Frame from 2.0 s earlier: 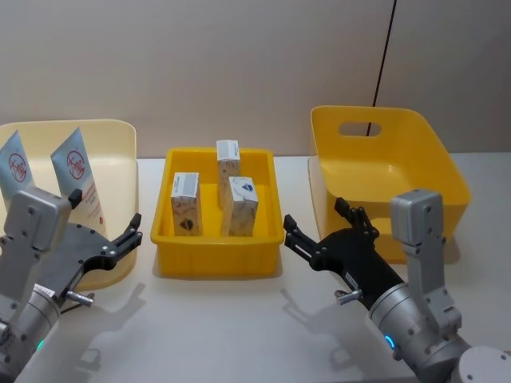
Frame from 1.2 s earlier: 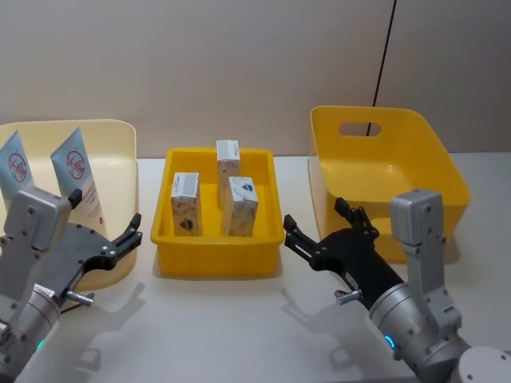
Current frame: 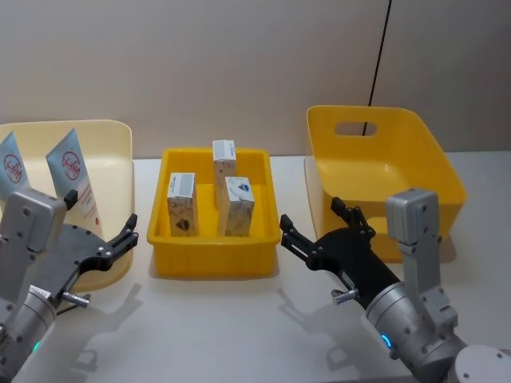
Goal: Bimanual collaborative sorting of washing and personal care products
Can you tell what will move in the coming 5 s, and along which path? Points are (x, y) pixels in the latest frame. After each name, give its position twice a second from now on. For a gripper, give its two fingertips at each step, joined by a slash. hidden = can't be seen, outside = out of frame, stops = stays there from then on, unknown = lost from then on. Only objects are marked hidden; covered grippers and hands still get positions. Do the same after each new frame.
blue and white cleanser tube: (79, 187) (79, 187) (79, 187) (79, 187) (79, 187) (79, 187) (82, 186) (87, 183) (90, 177) (104, 168) (134, 156)
left gripper: (73, 193)/(133, 217) (73, 193)/(133, 217) (62, 189)/(121, 209) (48, 184)/(105, 198) (42, 178)/(96, 187) (51, 174)/(103, 180) (62, 174)/(110, 179) (72, 171)/(109, 174) (77, 163)/(105, 166) (94, 153)/(115, 157) (126, 141)/(146, 146)

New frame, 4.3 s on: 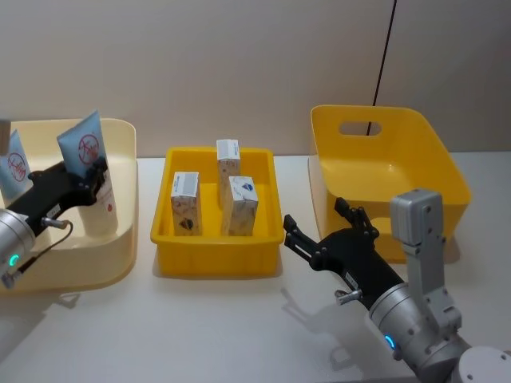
blue and white cleanser tube: (92, 173) (122, 161) (152, 148) (183, 136) (189, 136) (196, 136) (198, 136) (199, 136) (199, 136) (201, 139) (202, 140)
left gripper: (81, 158)/(102, 161) (113, 146)/(134, 150) (145, 134)/(165, 139) (177, 121)/(196, 128) (185, 122)/(204, 129) (192, 123)/(212, 130) (193, 124)/(214, 130) (194, 124)/(215, 130) (194, 124)/(215, 130) (194, 121)/(216, 130) (192, 116)/(221, 133)
right gripper: (288, 219)/(339, 202) (288, 219)/(339, 202) (288, 219)/(339, 202) (287, 219)/(339, 202) (266, 214)/(316, 193) (245, 210)/(294, 184) (216, 195)/(267, 167) (189, 182)/(242, 153) (167, 180)/(219, 150) (172, 175)/(209, 155) (175, 172)/(203, 158)

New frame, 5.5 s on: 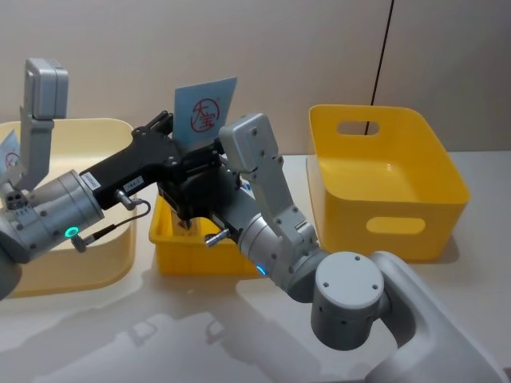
blue and white cleanser tube: (201, 140) (232, 138) (304, 120) (346, 109) (387, 98) (397, 109) (396, 120) (386, 154) (381, 179) (381, 183) (382, 185)
right gripper: (176, 172)/(202, 158) (204, 166)/(232, 154) (266, 138)/(301, 132) (308, 124)/(343, 120) (351, 109)/(385, 109) (365, 122)/(399, 121) (367, 136)/(404, 135) (358, 144)/(413, 141) (353, 147)/(421, 144) (353, 146)/(422, 144) (349, 127)/(418, 124)

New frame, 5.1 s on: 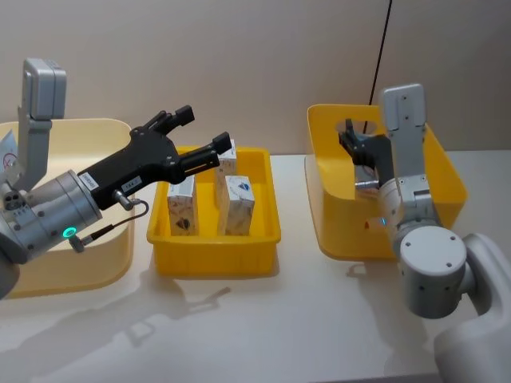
left gripper: (189, 112)/(227, 139) (190, 112)/(228, 139) (187, 117)/(225, 144) (166, 140)/(209, 167) (140, 161)/(188, 187) (108, 179)/(162, 204) (90, 188)/(147, 212) (81, 191)/(140, 215) (77, 192)/(137, 216) stops
right gripper: (348, 122)/(417, 120) (342, 103)/(411, 100) (334, 97)/(401, 93) (317, 144)/(376, 134) (303, 183)/(357, 168) (292, 208)/(344, 192) (281, 219)/(331, 201) (268, 219)/(317, 199) (249, 217)/(296, 196) (224, 217)/(270, 196) (218, 213)/(266, 195)

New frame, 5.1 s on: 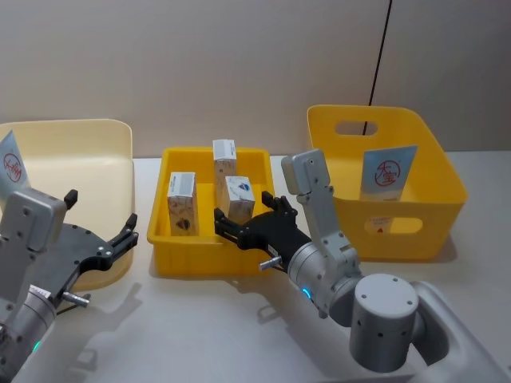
white soap box with blue logo: (239, 206) (239, 206) (235, 206) (231, 206) (235, 192) (246, 159) (266, 128) (314, 106) (341, 113) (348, 125) (350, 141)
right gripper: (218, 212)/(266, 195) (218, 209)/(266, 193) (215, 204)/(256, 190) (217, 200)/(247, 190) (224, 184)/(251, 174) (236, 151)/(264, 141) (255, 119)/(285, 109) (300, 98)/(331, 90) (329, 104)/(360, 99) (335, 116)/(365, 112) (332, 122)/(368, 117)

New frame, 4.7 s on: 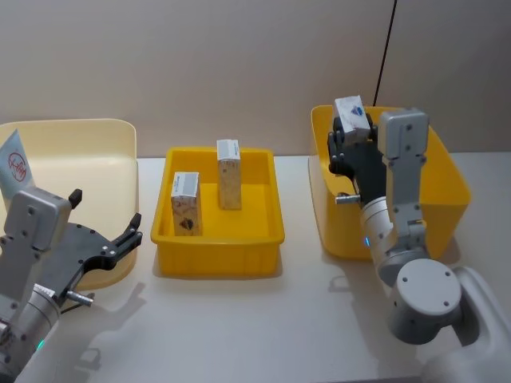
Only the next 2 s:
white soap box with blue logo: (350, 130) (349, 148) (347, 167) (346, 185) (346, 188)
right gripper: (337, 120)/(367, 117) (329, 123)/(368, 117) (320, 125)/(369, 118) (312, 128)/(370, 119) (300, 115)/(358, 103)

